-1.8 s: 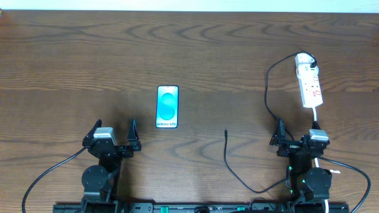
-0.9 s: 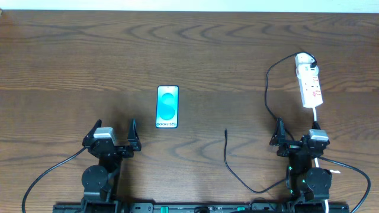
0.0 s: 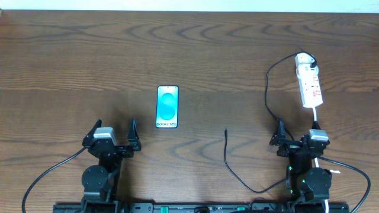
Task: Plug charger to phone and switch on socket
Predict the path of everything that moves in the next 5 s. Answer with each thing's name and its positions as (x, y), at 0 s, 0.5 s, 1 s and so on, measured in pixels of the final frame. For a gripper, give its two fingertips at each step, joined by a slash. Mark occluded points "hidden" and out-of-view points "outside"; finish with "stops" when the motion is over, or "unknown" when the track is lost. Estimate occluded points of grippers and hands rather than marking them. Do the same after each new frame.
robot's left gripper: (101, 121)/(132, 121) (101, 121)/(132, 121) (101, 121)/(132, 120) (97, 115)/(130, 115) (98, 95)/(131, 95) (110, 92)/(141, 93) (114, 92)/(144, 94) (115, 79)/(146, 82) (139, 86)/(168, 87) (142, 86)/(171, 88) (145, 88)/(174, 91)

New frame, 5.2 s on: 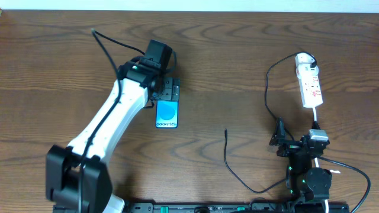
robot's left gripper: (144, 90)/(173, 93) (150, 94)/(177, 96) (153, 99)/(179, 100) (153, 103)/(178, 105) (153, 102)/(179, 104) (156, 102)/(182, 104) (155, 101)/(180, 103) (155, 100)/(180, 102) (155, 103)/(180, 105) stops

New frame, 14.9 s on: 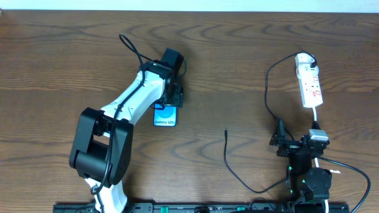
blue-screen smartphone: (166, 104) (169, 102) (173, 90) (178, 77) (180, 65) (181, 59) (180, 56) stops
robot's left gripper: (156, 101)/(176, 103) (161, 102)/(180, 100) (172, 95)/(186, 88) (176, 81)/(183, 69) (178, 70)/(181, 52) (180, 64)/(181, 42) (180, 64)/(180, 40) stops

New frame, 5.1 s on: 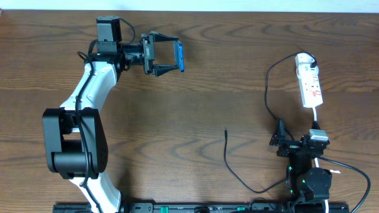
blue-screen smartphone: (178, 55) (178, 55) (178, 55) (178, 55) (178, 55) (178, 55) (177, 53) (186, 54) (194, 56) (200, 57) (211, 61)
robot's left gripper: (178, 63)/(178, 40) (178, 63)/(178, 40) (178, 63)/(178, 40) (178, 63)/(178, 40) (178, 63)/(178, 40) (178, 62)/(178, 39) (176, 59)/(176, 38) (184, 60)/(186, 39) (191, 62)/(194, 41) (197, 62)/(201, 42) (208, 67)/(214, 47)
robot's right gripper: (280, 119)/(312, 122) (280, 119)/(312, 122) (280, 119)/(312, 122) (280, 119)/(312, 122) (280, 119)/(312, 122) (271, 121)/(303, 119) (257, 97)/(286, 89) (235, 85)/(254, 71) (235, 83)/(252, 73) (217, 85)/(239, 79) (219, 83)/(241, 79)

